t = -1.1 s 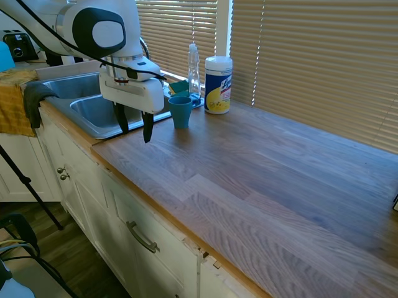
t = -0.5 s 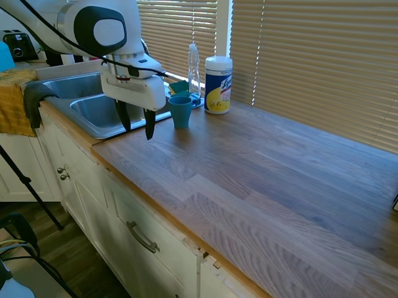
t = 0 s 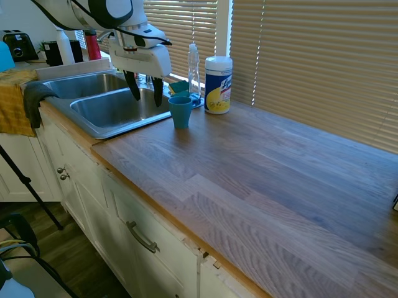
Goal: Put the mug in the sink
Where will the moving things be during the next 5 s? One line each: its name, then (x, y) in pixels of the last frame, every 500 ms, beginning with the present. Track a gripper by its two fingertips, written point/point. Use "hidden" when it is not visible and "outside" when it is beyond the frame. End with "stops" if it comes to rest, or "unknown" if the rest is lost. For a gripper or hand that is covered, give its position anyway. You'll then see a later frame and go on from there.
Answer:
teal mug: (181, 112) (181, 112) (181, 112) (181, 112) (181, 112) (180, 111) (165, 99) (142, 85) (139, 96) (141, 114) hidden
gripper: (159, 106)/(139, 100) (173, 93)/(155, 88) (181, 102)/(165, 97) (181, 111)/(166, 105) (179, 110)/(169, 107) (177, 108)/(173, 107) (166, 93)/(165, 93) (135, 80)/(135, 80) (133, 88)/(133, 88) (134, 110)/(134, 110) (137, 126)/(136, 126)

